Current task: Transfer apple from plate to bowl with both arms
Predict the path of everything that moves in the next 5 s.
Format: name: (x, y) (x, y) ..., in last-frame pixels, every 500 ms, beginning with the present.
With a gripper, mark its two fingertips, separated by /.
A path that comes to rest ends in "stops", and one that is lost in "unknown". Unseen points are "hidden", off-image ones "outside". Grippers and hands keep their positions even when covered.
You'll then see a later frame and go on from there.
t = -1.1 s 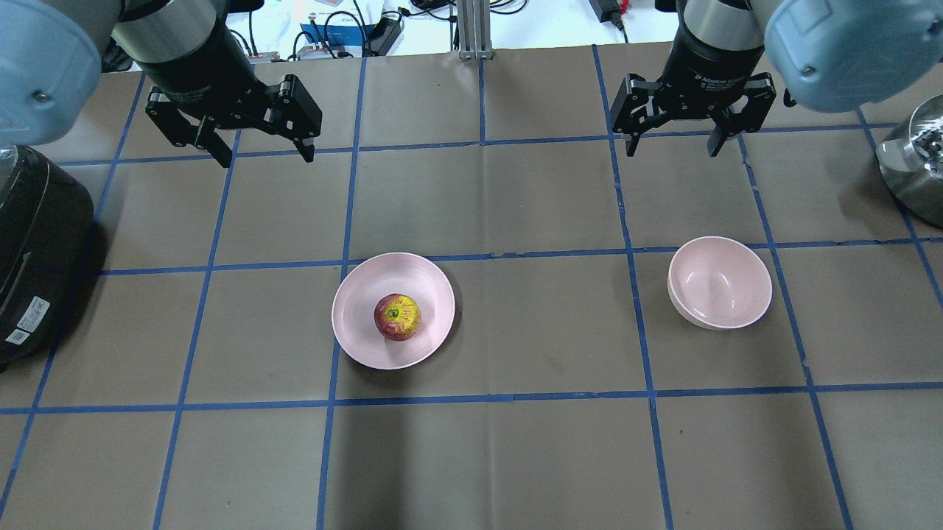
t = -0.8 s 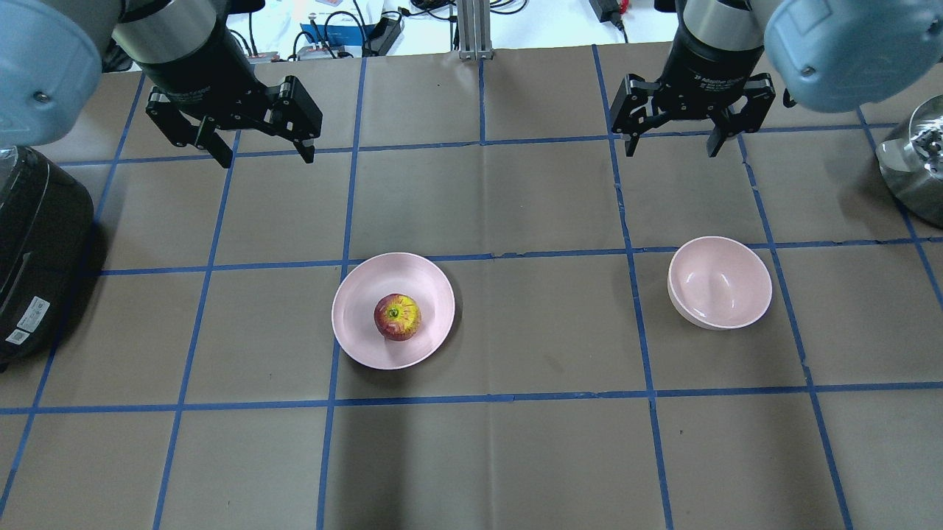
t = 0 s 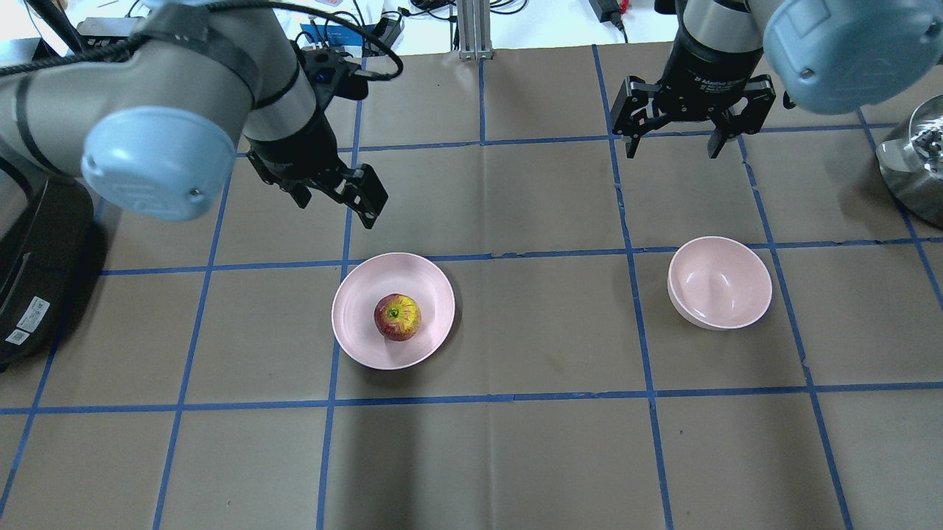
red-yellow apple: (396, 317) (396, 317) (396, 317) (396, 317) (395, 301) (393, 275) (410, 245) (442, 244) (486, 253) (542, 270) (579, 282)
pink bowl: (719, 283) (719, 283) (719, 283) (719, 283) (688, 258) (646, 245) (595, 269) (578, 284) stops
robot's left gripper: (310, 203)/(370, 222) (365, 253)/(403, 290) (395, 288)/(422, 331) (390, 292)/(412, 337) (394, 294)/(409, 331) (389, 256)/(411, 289) (391, 230)/(434, 245) (422, 244)/(469, 239) (474, 247)/(518, 233) (536, 281)/(574, 260) (562, 292)/(598, 269)
robot's right gripper: (633, 152)/(709, 153) (694, 198)/(765, 195) (735, 250)/(797, 249) (738, 287)/(779, 290) (752, 272)/(756, 272) (683, 250)/(686, 250) (640, 278)/(642, 279) (616, 286)/(629, 287) (647, 215)/(702, 221) (752, 167)/(828, 170) (770, 167)/(849, 167)

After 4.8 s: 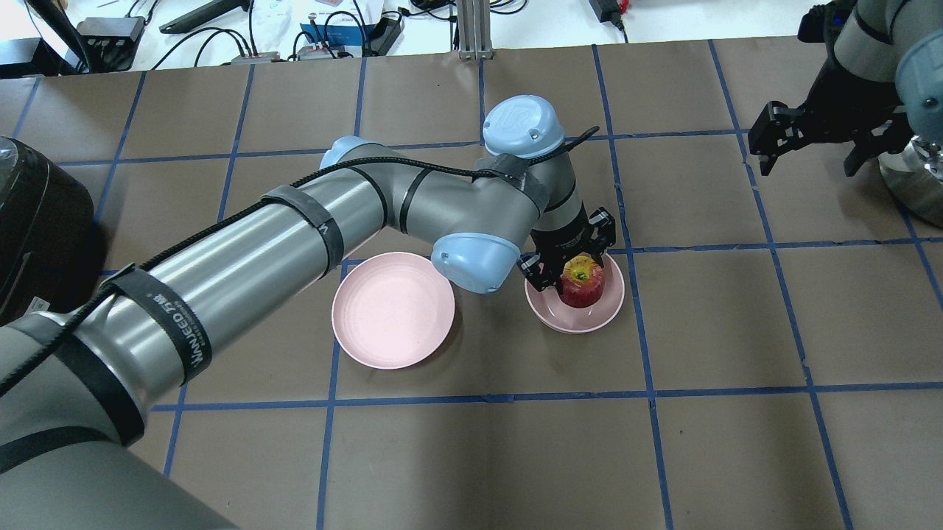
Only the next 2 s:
robot's left gripper: (560, 289)/(596, 266) (553, 294)/(599, 268) (527, 269)/(581, 241) (402, 221)/(468, 200) (279, 186)/(353, 179)
robot's right gripper: (768, 169)/(846, 170) (772, 159)/(852, 159) (750, 144)/(829, 146) (685, 143)/(760, 143) (639, 152)/(714, 151)

